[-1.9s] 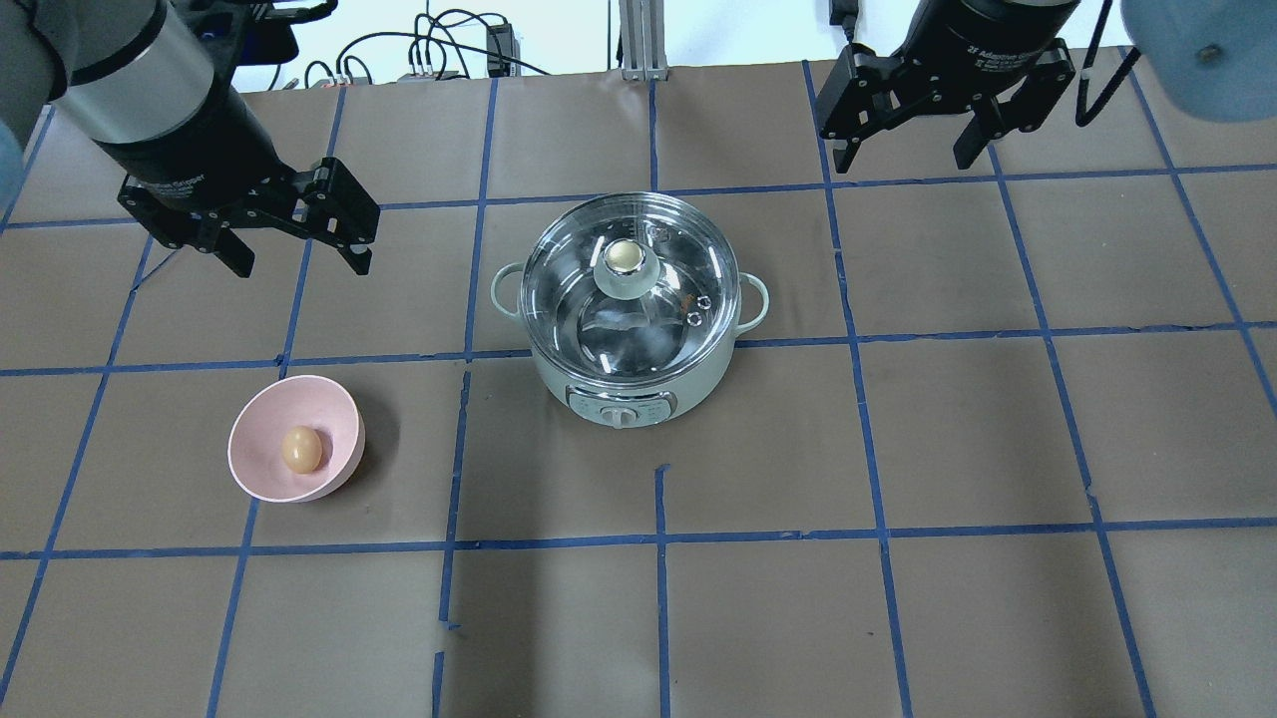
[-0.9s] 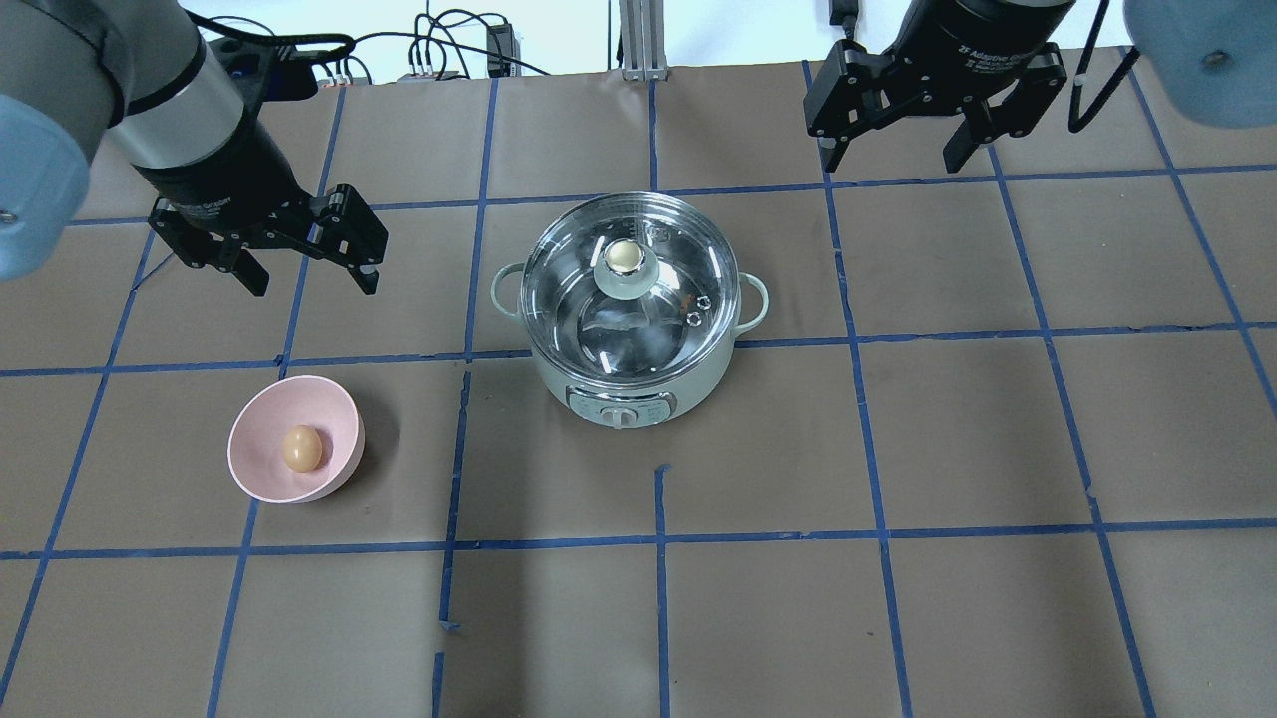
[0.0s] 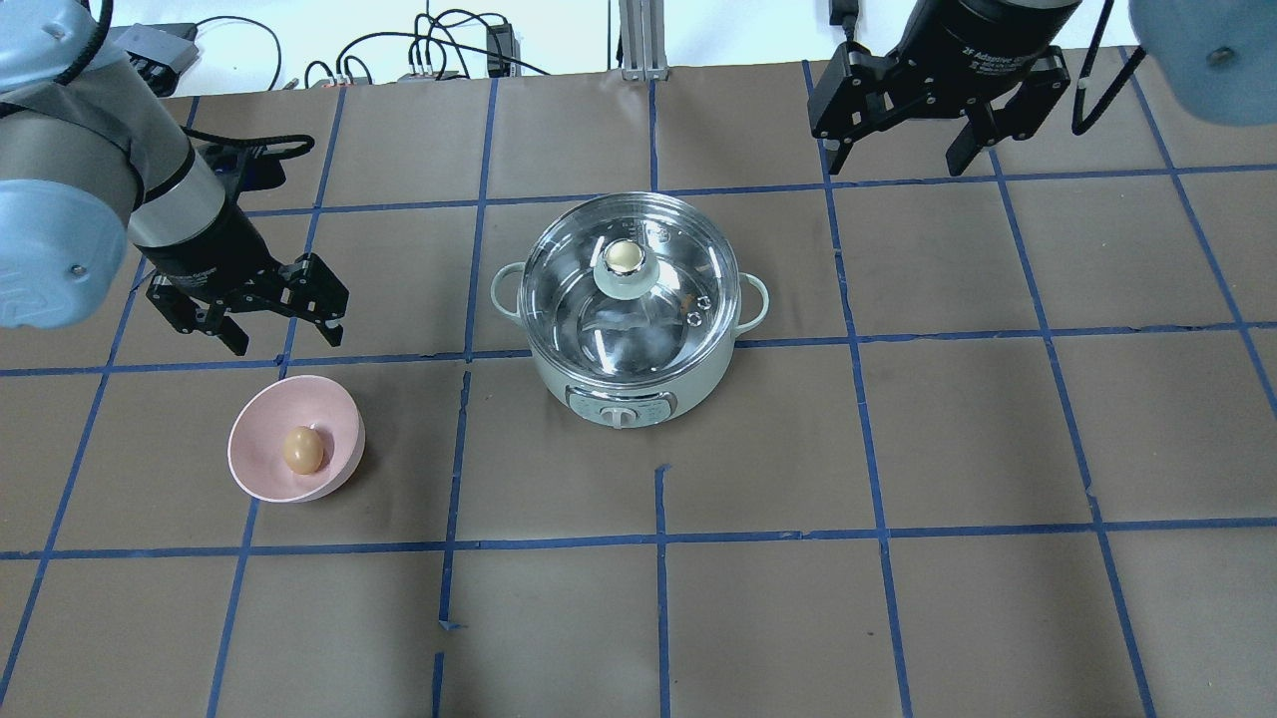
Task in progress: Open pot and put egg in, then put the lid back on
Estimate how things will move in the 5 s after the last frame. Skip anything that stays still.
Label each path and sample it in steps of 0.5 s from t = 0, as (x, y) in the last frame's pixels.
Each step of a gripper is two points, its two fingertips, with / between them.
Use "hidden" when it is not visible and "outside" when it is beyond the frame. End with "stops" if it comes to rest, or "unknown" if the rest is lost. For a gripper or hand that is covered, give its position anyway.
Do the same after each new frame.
glass pot lid with knob: (629, 287) (629, 287) (629, 287) (629, 287) (629, 287) (629, 287) (629, 287) (629, 287) (633, 287) (635, 284) (648, 267)
robot's left gripper: (249, 348)/(336, 338) (242, 379)/(324, 365) (255, 428)/(332, 409) (266, 451)/(341, 430) (268, 456)/(343, 432) (270, 459)/(345, 433) (273, 463)/(347, 437) (274, 459)/(347, 433) (275, 450)/(347, 425) (269, 451)/(341, 426) (269, 455)/(337, 431)
robot's right gripper: (838, 160)/(952, 160) (835, 163)/(949, 163) (840, 176)/(953, 175) (796, 150)/(896, 148) (670, 127)/(757, 127) (600, 215)/(676, 210) (590, 248)/(665, 245) (600, 250)/(660, 247) (615, 252)/(665, 248) (624, 251)/(668, 248) (625, 227)/(673, 223)

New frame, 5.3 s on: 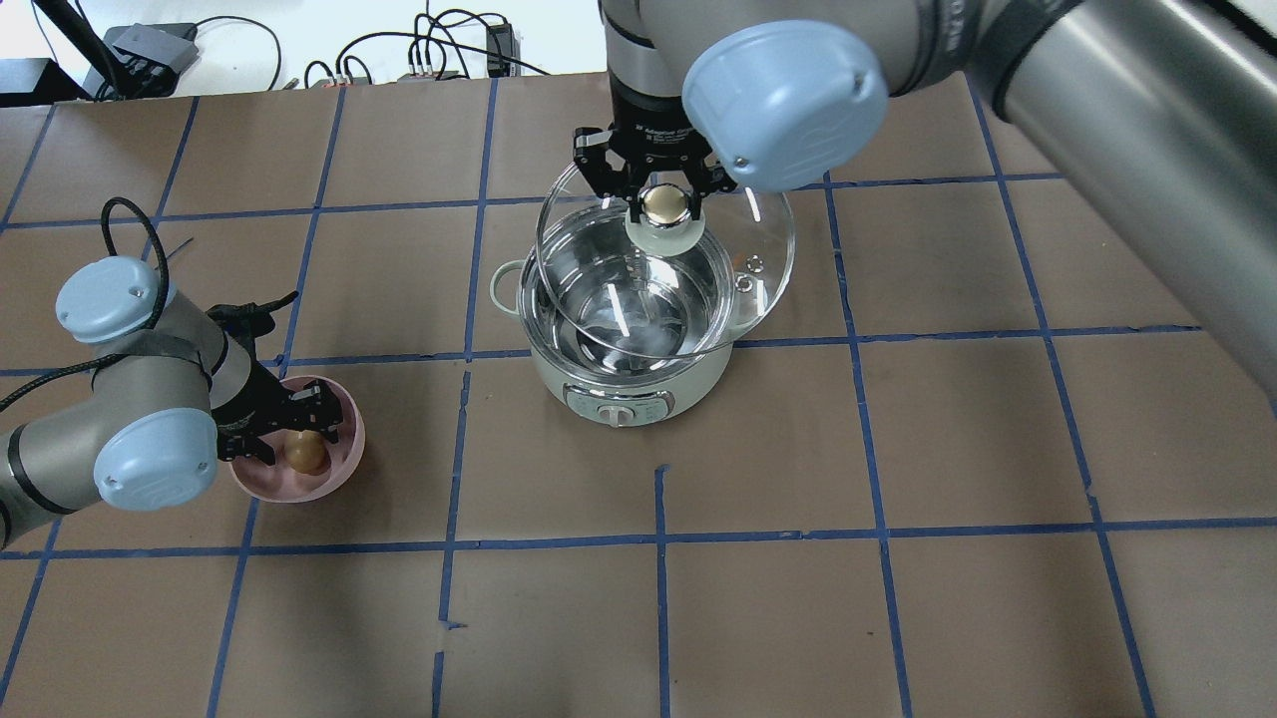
glass pot lid with knob: (664, 249) (794, 242) (898, 237) (923, 237) (928, 241) (930, 245) (932, 250) (934, 255) stops
brown egg: (303, 449) (303, 451) (304, 453) (305, 453) (300, 442) (303, 376) (345, 304) (490, 260) (563, 262) (566, 297) (565, 317)
robot's left gripper: (274, 458)/(336, 436) (283, 464)/(336, 445) (287, 464)/(334, 447) (294, 462)/(329, 449) (288, 452)/(323, 439) (273, 402)/(310, 389) (326, 310)/(367, 299) (470, 265)/(509, 257) (552, 267)/(590, 263) (555, 299)/(592, 297) (542, 297)/(589, 297)
robot's right gripper: (649, 207)/(702, 204) (792, 193)/(855, 196) (889, 191)/(954, 184) (904, 193)/(969, 184) (905, 196)/(970, 187) (906, 199)/(971, 190) (908, 207)/(974, 198) (910, 211)/(976, 202) stops

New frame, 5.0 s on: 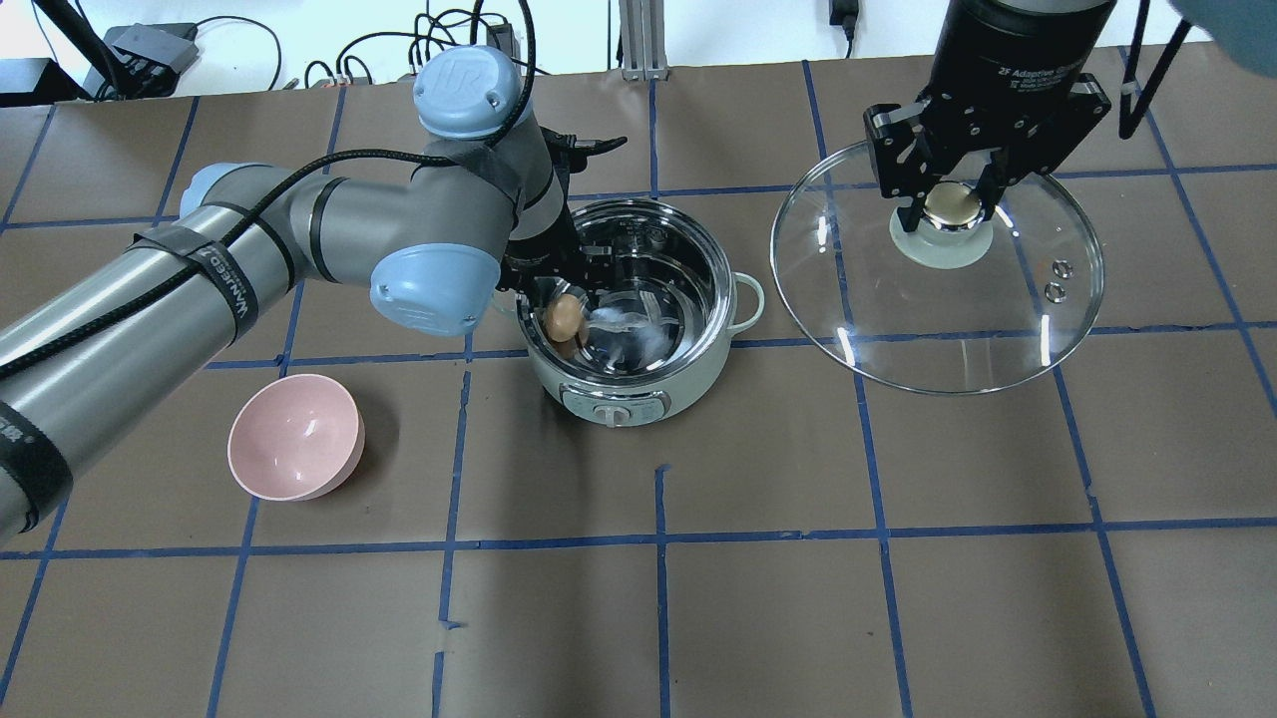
glass pot lid with knob: (938, 261) (938, 266) (940, 269) (943, 275) (946, 283) stops
robot's left gripper: (545, 299)/(588, 298) (530, 270)/(593, 269) (468, 236)/(549, 230) (338, 248)/(437, 245) (236, 244)/(347, 243) (248, 249)/(356, 249) stops
robot's right gripper: (912, 219)/(978, 209) (913, 224)/(979, 214) (914, 227)/(981, 218) (916, 230)/(983, 220) (919, 243)/(986, 233) stops

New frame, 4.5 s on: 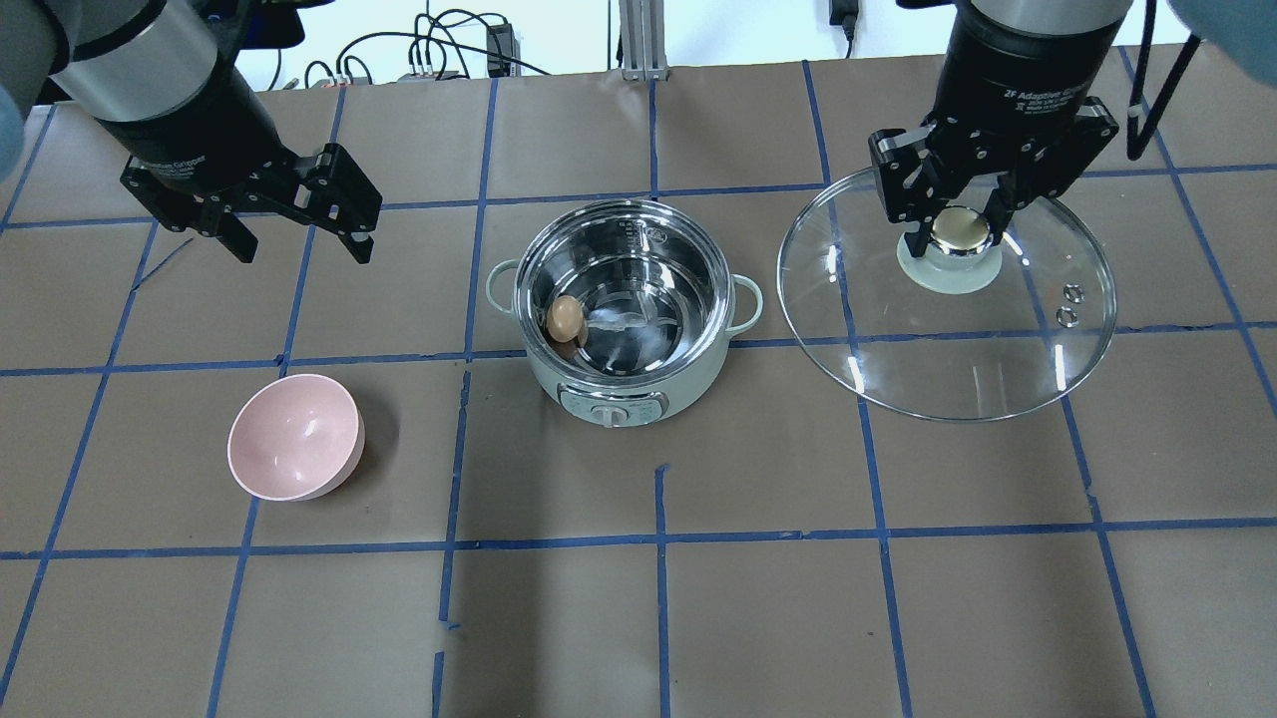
glass pot lid with knob: (946, 287) (947, 293) (946, 292) (941, 286) (937, 280) (870, 280) (764, 284) (658, 288) (625, 292) stops
robot's left gripper: (258, 254)/(364, 253) (257, 254)/(363, 253) (257, 253)/(363, 253) (257, 253)/(363, 253) (256, 253)/(363, 253) (256, 253)/(362, 253) (244, 250)/(353, 249) (231, 245)/(342, 240) (216, 246)/(328, 238) stops
robot's right gripper: (919, 245)/(986, 235) (920, 250)/(987, 241) (920, 253)/(987, 243) (921, 251)/(988, 242) (918, 245)/(985, 236) (868, 210)/(931, 203) (689, 203)/(741, 200) (618, 244)/(664, 243) (607, 254)/(652, 254) (611, 264)/(655, 263) (611, 271)/(655, 270)

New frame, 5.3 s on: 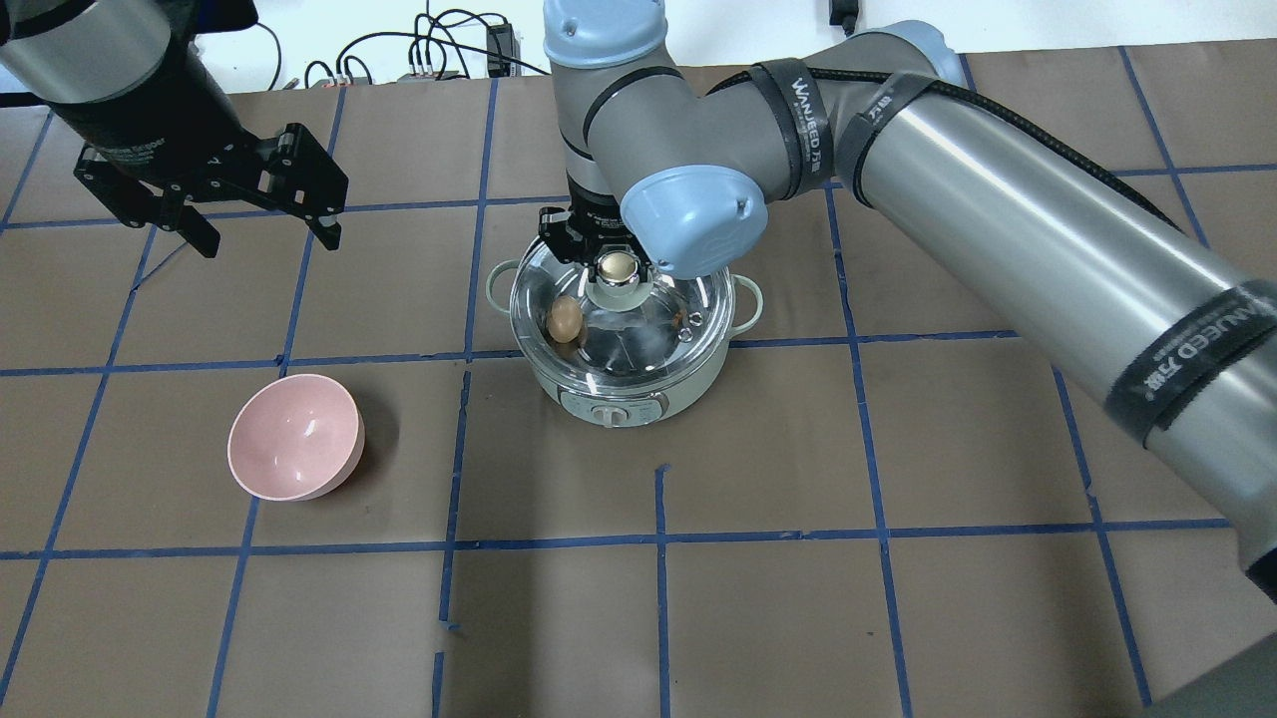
robot's right gripper: (608, 263)/(652, 263) (607, 251)/(650, 251) (606, 252)/(650, 252) (597, 246)/(660, 245) (627, 185)/(719, 188) (803, 170)/(918, 180) (836, 185)/(956, 191) (829, 186)/(949, 190) stops

